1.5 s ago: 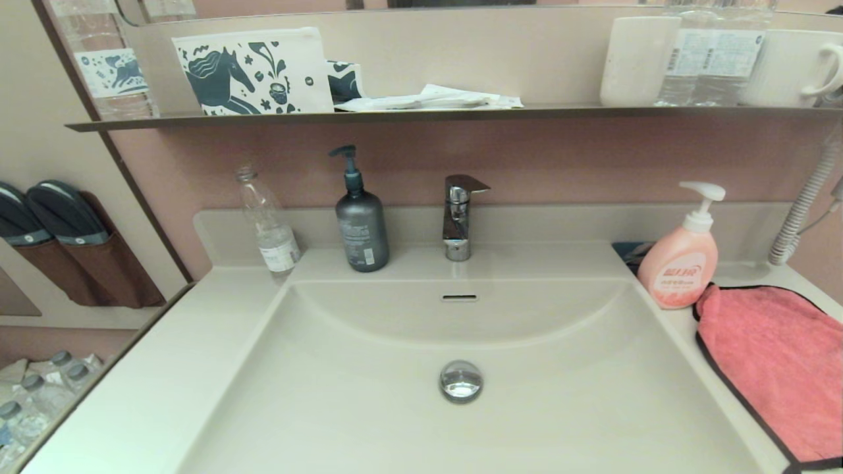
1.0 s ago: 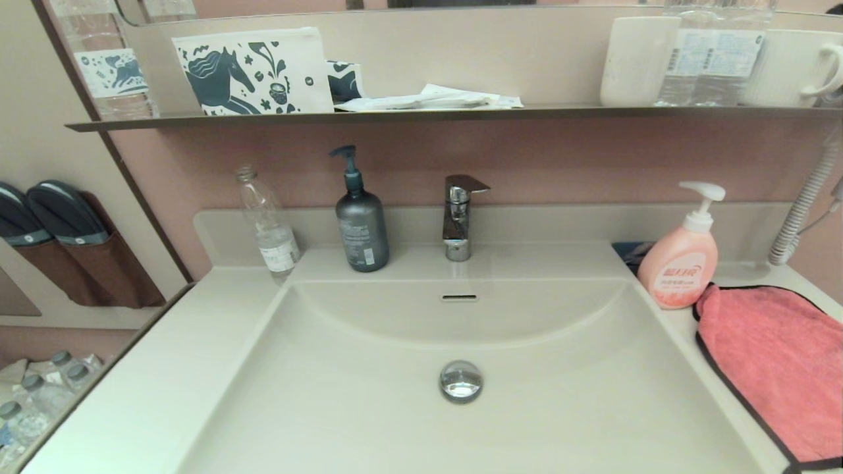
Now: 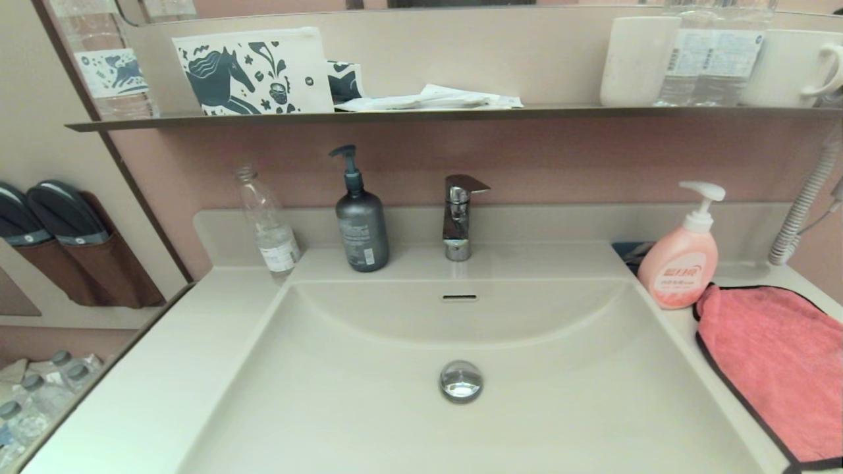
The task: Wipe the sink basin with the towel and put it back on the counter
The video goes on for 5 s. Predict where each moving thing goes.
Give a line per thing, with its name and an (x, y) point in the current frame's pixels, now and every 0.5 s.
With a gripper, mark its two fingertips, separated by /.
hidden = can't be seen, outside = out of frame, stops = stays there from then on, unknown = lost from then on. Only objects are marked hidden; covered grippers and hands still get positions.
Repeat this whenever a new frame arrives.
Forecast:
robot's left gripper: outside (50, 455)/(52, 455) (155, 289)/(156, 289) (298, 231)/(299, 232) (398, 219)/(399, 219) (449, 215)/(451, 215) (475, 213)/(477, 213) (481, 198)/(482, 198) (481, 196)/(482, 196) (483, 181)/(484, 182) (483, 173)/(485, 174)

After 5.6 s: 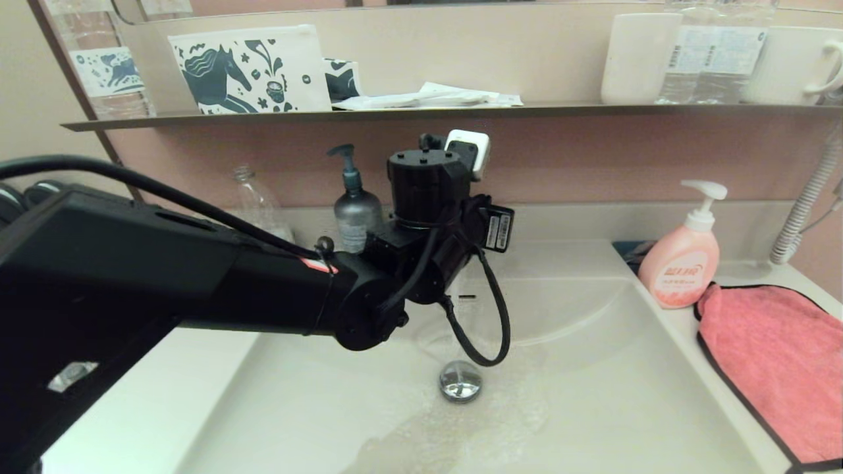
robot's left gripper: (488, 198)/(489, 198) (467, 184)/(468, 185) (472, 155)/(473, 156) (486, 160)/(488, 160) (487, 167)/(488, 168) (483, 187)/(484, 187) (474, 185)/(475, 186) (426, 183)/(427, 183) (310, 263)/(311, 263) (27, 267)/(30, 267) outside

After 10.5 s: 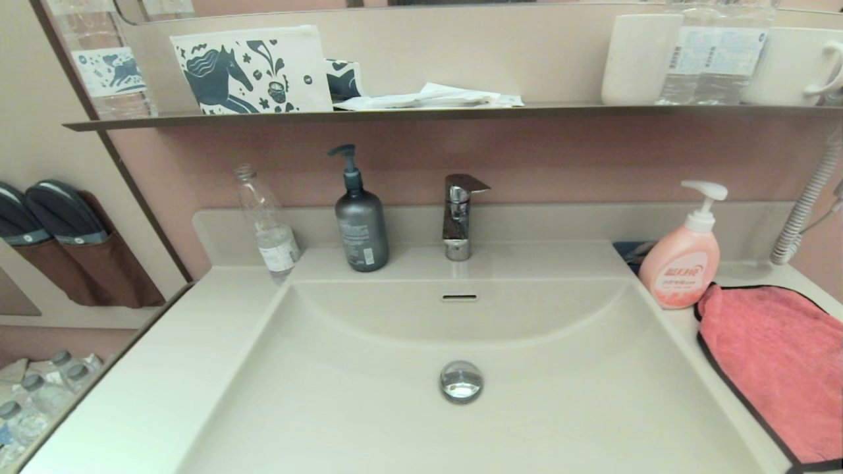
robot's right gripper: outside outside (814, 365)/(815, 365) (779, 331)/(780, 332) (821, 331)/(822, 331) (799, 322)/(842, 342) (752, 315)/(820, 345) (735, 318)/(810, 348) (729, 321)/(787, 342) (760, 335)/(762, 335) (792, 324)/(795, 325)

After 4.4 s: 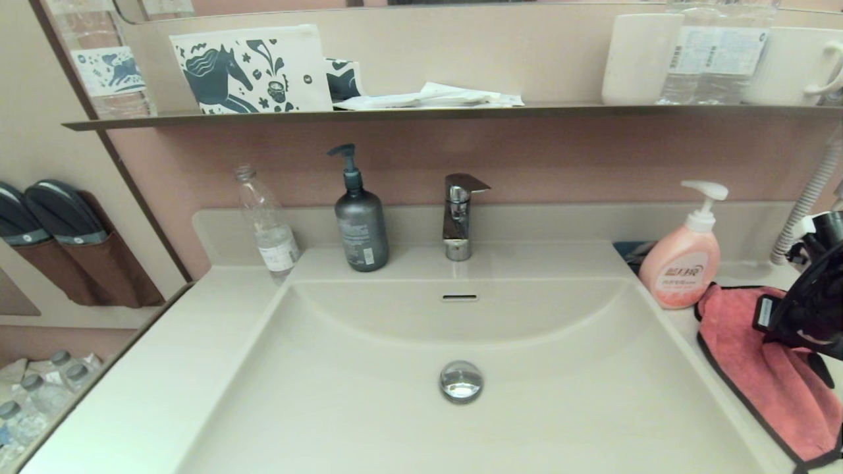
pink towel with black trim: (776, 366) (777, 358) (779, 339) (753, 314) (664, 327) (533, 367) (533, 395) (598, 418) (586, 431) (547, 433) (504, 435)
robot's right gripper: (755, 334)/(761, 336) (784, 328)/(787, 329) (806, 284)/(809, 285) (780, 224)/(783, 225) (650, 239)/(652, 240) (509, 290)/(511, 290) (533, 314)/(536, 314) (595, 365)/(598, 365) (585, 421)/(587, 421) (537, 444)/(539, 444) (487, 441)/(489, 442)

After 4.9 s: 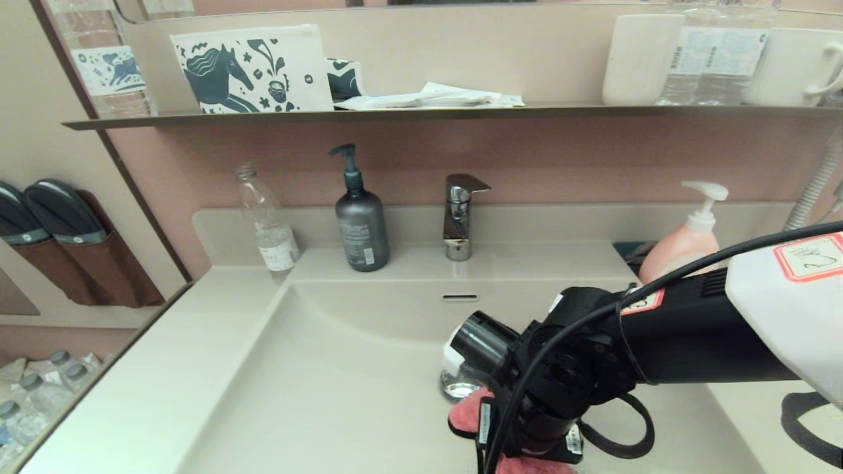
pink towel with black trim: (516, 435) (468, 435) (439, 429) (417, 413) (428, 399) (432, 384) (453, 370) (494, 379) (530, 408) (520, 434) (485, 432)
robot's right gripper: (501, 441)/(503, 442) (449, 444)/(451, 444) (395, 426)/(398, 426) (377, 398)/(379, 398) (404, 367)/(406, 367) (431, 346)/(432, 346) (470, 349)/(472, 349) (517, 364)/(519, 364) (561, 396)/(563, 396) (540, 451)/(542, 451) (474, 437)/(476, 438)

